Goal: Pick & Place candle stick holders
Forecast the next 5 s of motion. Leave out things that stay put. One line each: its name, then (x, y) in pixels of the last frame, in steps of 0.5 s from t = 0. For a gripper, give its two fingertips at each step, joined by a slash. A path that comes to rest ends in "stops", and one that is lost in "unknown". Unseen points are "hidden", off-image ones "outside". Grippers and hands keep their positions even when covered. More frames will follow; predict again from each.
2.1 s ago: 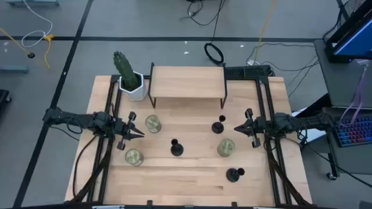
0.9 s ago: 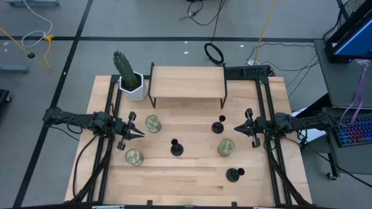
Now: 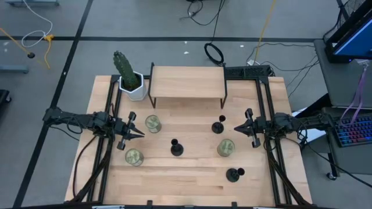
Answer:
robot's left gripper: (145, 135)/(144, 137) (145, 135)/(144, 137) (145, 135)/(144, 137) (145, 135)/(144, 137) (145, 135)/(144, 137) (145, 135)/(144, 137) (145, 133)/(144, 134) (145, 126)/(145, 128) (144, 123)/(144, 125) (148, 118)/(148, 125) (149, 117)/(150, 125)
robot's right gripper: (235, 129)/(235, 129) (235, 129)/(235, 129) (235, 129)/(235, 129) (235, 129)/(235, 129) (235, 129)/(235, 129) (235, 129)/(235, 129) (235, 119)/(235, 119) (237, 115)/(237, 115) (229, 124)/(230, 117) (224, 123)/(227, 116) (219, 125)/(222, 118)

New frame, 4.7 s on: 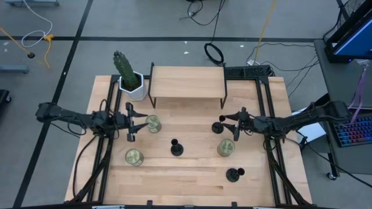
black candlestick holder: (219, 125) (219, 125) (212, 118) (205, 112) (212, 73) (214, 67) stops
robot's left gripper: (148, 116)/(149, 124) (149, 117)/(150, 124) (150, 117)/(150, 124) (149, 117)/(150, 124) (150, 117)/(150, 124) (150, 117)/(150, 124) (150, 120)/(150, 128) (151, 130)/(149, 138) (163, 136)/(161, 143) (175, 142)/(174, 150) (179, 148)/(179, 151)
robot's right gripper: (222, 124)/(225, 117) (217, 125)/(219, 118) (217, 121)/(217, 120) (204, 107)/(204, 107) (213, 67)/(213, 67) (212, 62)/(213, 62) (213, 63)/(213, 62) (212, 64)/(216, 60) (217, 79)/(220, 74) (213, 100)/(214, 94) (212, 104)/(213, 98)

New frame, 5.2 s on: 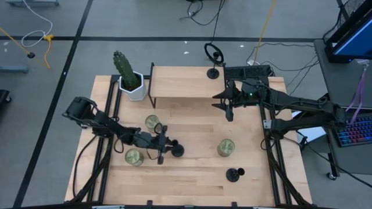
black candlestick holder: (177, 149) (174, 103) (165, 76) (159, 69) stops
black candlestick holder: (235, 175) (235, 175) (235, 175) (235, 175) (235, 175) (235, 175) (235, 175) (235, 175) (235, 175) (232, 171) (226, 162)
robot's left gripper: (180, 147)/(180, 147) (178, 100)/(179, 101) (164, 69)/(164, 70) (157, 62)/(158, 63) (159, 62)/(160, 62) (160, 63)/(161, 63) (160, 64)/(165, 66) (159, 63)/(165, 66) (159, 66)/(165, 70) (159, 71)/(164, 76) (157, 83)/(161, 89)
robot's right gripper: (212, 104)/(213, 98) (212, 104)/(213, 98) (210, 105)/(211, 98) (210, 104)/(211, 98) (212, 126)/(210, 119) (227, 146)/(222, 138) (239, 161)/(231, 152) (245, 169)/(236, 161) (246, 171)/(237, 164) (243, 178)/(234, 171) (236, 184)/(231, 180)

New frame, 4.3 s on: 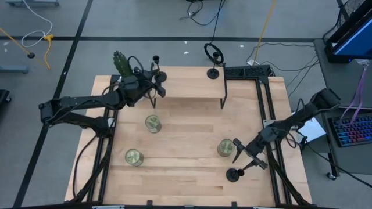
black candlestick holder: (235, 175) (228, 166) (222, 157) (215, 148) (206, 121) (197, 95) (190, 73) stops
robot's left gripper: (160, 68)/(165, 73) (157, 77)/(161, 83) (158, 86)/(161, 92) (159, 92)/(163, 99) (160, 95)/(163, 102) (160, 95)/(163, 102) (160, 96)/(163, 103) stops
robot's right gripper: (242, 171)/(234, 164) (239, 185)/(231, 178) (232, 180)/(232, 180) (204, 150)/(204, 150) (184, 81)/(184, 81) (179, 64)/(179, 64) (183, 60)/(183, 60) (179, 64)/(182, 62) (184, 69)/(188, 67) (187, 71)/(187, 71) (184, 64)/(184, 64)

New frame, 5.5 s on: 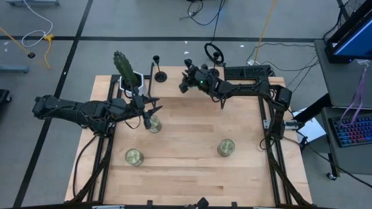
green candle in glass jar: (153, 124) (153, 124) (153, 124) (153, 124) (153, 124) (153, 124) (153, 124) (152, 124) (157, 122) (165, 108) (158, 86)
robot's left gripper: (160, 98)/(163, 105) (160, 99)/(162, 106) (160, 99)/(162, 106) (160, 99)/(162, 106) (160, 99)/(162, 106) (158, 108)/(160, 114) (150, 128)/(150, 134) (151, 127)/(151, 133) (156, 133)/(156, 133) (165, 106)/(165, 106) (162, 90)/(162, 90)
robot's right gripper: (183, 73)/(185, 71) (184, 76)/(186, 74) (183, 66)/(183, 66) (185, 65)/(185, 65) (184, 69)/(184, 69) (181, 73)/(184, 70) (186, 79)/(191, 74) (189, 90)/(194, 83) (193, 100)/(196, 93) stops

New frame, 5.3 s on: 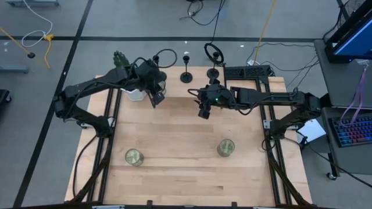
green candle in glass jar: (134, 157) (134, 157) (134, 157) (134, 157) (134, 157) (134, 158) (141, 158) (156, 145) (173, 109) (185, 86) (188, 83)
robot's left gripper: (162, 88)/(162, 88) (161, 84)/(162, 86) (155, 90)/(156, 93) (142, 142)/(142, 146) (137, 165)/(137, 169) (135, 163)/(135, 167) (137, 164)/(137, 164) (162, 155)/(162, 155) (186, 113)/(186, 114) (186, 91)/(186, 91) (185, 92)/(185, 93)
robot's right gripper: (195, 100)/(198, 92) (195, 100)/(198, 92) (193, 106)/(195, 99) (194, 120)/(195, 112) (195, 122)/(196, 115) (192, 121)/(193, 113) (192, 121)/(193, 113) (198, 123)/(199, 115) (212, 133)/(214, 126) stops

